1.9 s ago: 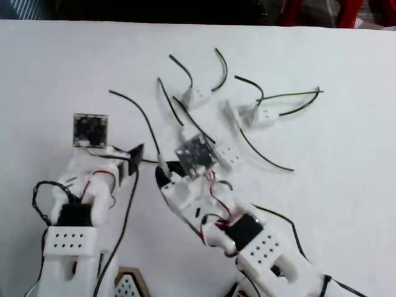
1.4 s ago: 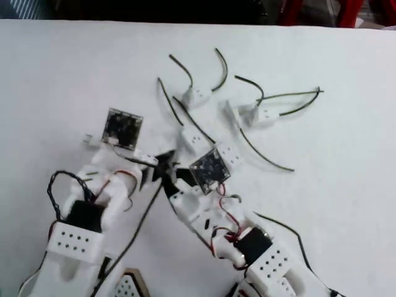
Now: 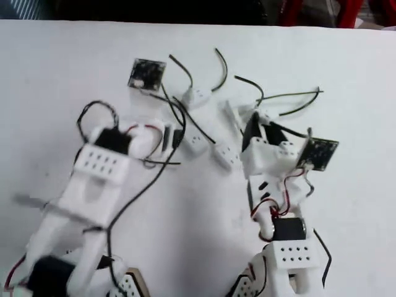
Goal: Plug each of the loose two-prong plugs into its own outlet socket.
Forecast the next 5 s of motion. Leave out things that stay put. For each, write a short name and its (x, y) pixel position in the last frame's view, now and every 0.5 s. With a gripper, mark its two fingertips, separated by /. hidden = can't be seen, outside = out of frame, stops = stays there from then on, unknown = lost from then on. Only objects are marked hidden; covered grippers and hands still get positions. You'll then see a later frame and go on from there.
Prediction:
white two-prong plug with wire: (262, 121) (272, 121) stops
left gripper: (183, 131)/(171, 124) (207, 137)/(189, 126) (196, 135)/(184, 124) (184, 137)/(172, 125) (170, 146)/(160, 133) (170, 191)/(158, 178) (170, 202)/(157, 186) (165, 208)/(151, 190) (147, 195)/(133, 180) (143, 193)/(130, 179) (143, 194)/(130, 180)
right gripper: (256, 111)/(265, 119) (267, 110)/(277, 120) stops

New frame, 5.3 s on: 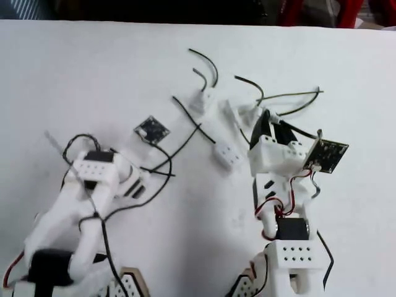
white two-prong plug with wire: (272, 121) (272, 121) (266, 121) (236, 133) (197, 153) (161, 174) (154, 177) (153, 176) (152, 175) hidden hidden
white outlet socket with wire: hidden (150, 181) (159, 180) (159, 180) (157, 182) (155, 185) (159, 180) (159, 180) (159, 180) hidden hidden
left gripper: (143, 194)/(130, 180) (159, 188)/(147, 175) (167, 179)/(151, 163) (143, 153)/(128, 140) (116, 151)/(101, 144) (95, 168)/(82, 168) (92, 170)/(79, 170) stops
right gripper: (267, 110)/(277, 120) (267, 110)/(277, 120) (260, 111)/(270, 120) (229, 126)/(239, 131) (189, 152)/(201, 150) (154, 179)/(167, 172) (146, 181)/(158, 174) (145, 181)/(157, 174) (143, 181)/(155, 174) (144, 182)/(155, 174) (157, 152)/(168, 145)

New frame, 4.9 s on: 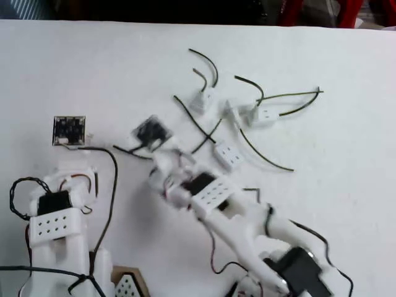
white two-prong plug with wire: (98, 142) (98, 142) (98, 142) (98, 142) (98, 142) (98, 142) (99, 140) (106, 133) (108, 133) (108, 133) (113, 133)
left gripper: (93, 171)/(80, 171) (93, 171)/(80, 171) (93, 171)/(80, 171) (90, 172)/(77, 172) (76, 173)/(63, 174) (61, 173)/(48, 176) stops
right gripper: (151, 173)/(161, 165) (197, 118)/(209, 113) (235, 104)/(248, 102) (232, 112)/(247, 109) (195, 132)/(211, 126) (152, 157)/(165, 146) (148, 166)/(158, 154) (153, 158)/(163, 148) (163, 157)/(174, 145) (160, 168)/(170, 157) (161, 166)/(169, 159)

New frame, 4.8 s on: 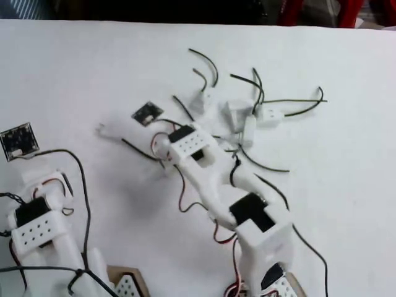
white two-prong plug with wire: (108, 133) (121, 133) (168, 170) (198, 187) (216, 198) (215, 198) (213, 198) (210, 199) (209, 199) hidden (195, 166)
right gripper: (161, 166)/(170, 158) (161, 167)/(168, 161) (213, 163)/(219, 156) (200, 166)/(211, 156) (199, 175)/(213, 166) (207, 192)/(221, 183) (204, 197)/(217, 189) (202, 195)/(212, 187) (200, 194)/(210, 187) (203, 184)/(213, 176) (187, 166)/(198, 160)

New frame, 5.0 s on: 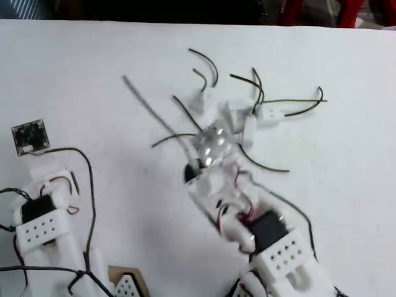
white two-prong plug with wire: (195, 166) (168, 184) (173, 185) (178, 186) (179, 187) (180, 189) (206, 163) (221, 153) (233, 147) (234, 146) (207, 155)
white outlet socket with wire: hidden (228, 155) (228, 155) (228, 155) (228, 155) (228, 155) hidden hidden hidden (220, 158) (195, 167)
left gripper: (68, 171)/(55, 174) (114, 155)/(100, 154) (147, 168)/(136, 162) (174, 178)/(164, 169) (173, 180)/(163, 170) (172, 181)/(161, 171) (159, 158)/(151, 155) (156, 152)/(150, 153) (157, 153)/(151, 154) stops
right gripper: (187, 166)/(198, 160) (157, 181)/(167, 174) (163, 181)/(173, 175) (168, 182)/(178, 176) (169, 182)/(179, 176) (169, 182)/(179, 176) (195, 154)/(207, 151) (211, 145)/(224, 143) (224, 141)/(237, 140) (226, 143)/(239, 141) (199, 154)/(211, 151)

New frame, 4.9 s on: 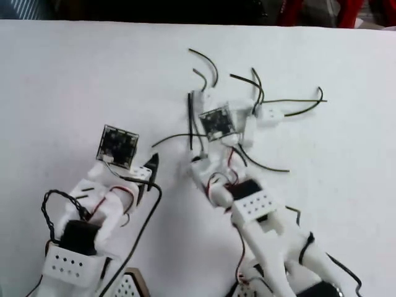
white two-prong plug with wire: (202, 159) (226, 141) (256, 134) (271, 133) (277, 133) (277, 133) (272, 133) hidden hidden hidden hidden
white outlet socket with wire: (195, 167) (197, 168) (197, 168) (197, 168) (197, 168) hidden (163, 158) (163, 158) (164, 157) stops
left gripper: (157, 153)/(152, 155) (161, 159)/(157, 160) (186, 158)/(174, 153) (202, 163)/(185, 153) (204, 166)/(187, 154) (186, 162)/(171, 145) (161, 144)/(145, 125) (118, 155)/(99, 145) (113, 161)/(94, 153) (109, 167)/(89, 162) (106, 172)/(85, 168)
right gripper: (194, 159)/(206, 155) (218, 136)/(233, 136) (249, 126)/(263, 130) (264, 125)/(277, 129) (271, 126)/(283, 130) (271, 126)/(283, 130) (265, 125)/(278, 130) (200, 153)/(212, 149) (180, 154)/(192, 149) (160, 155)/(171, 150) (144, 157)/(155, 150)

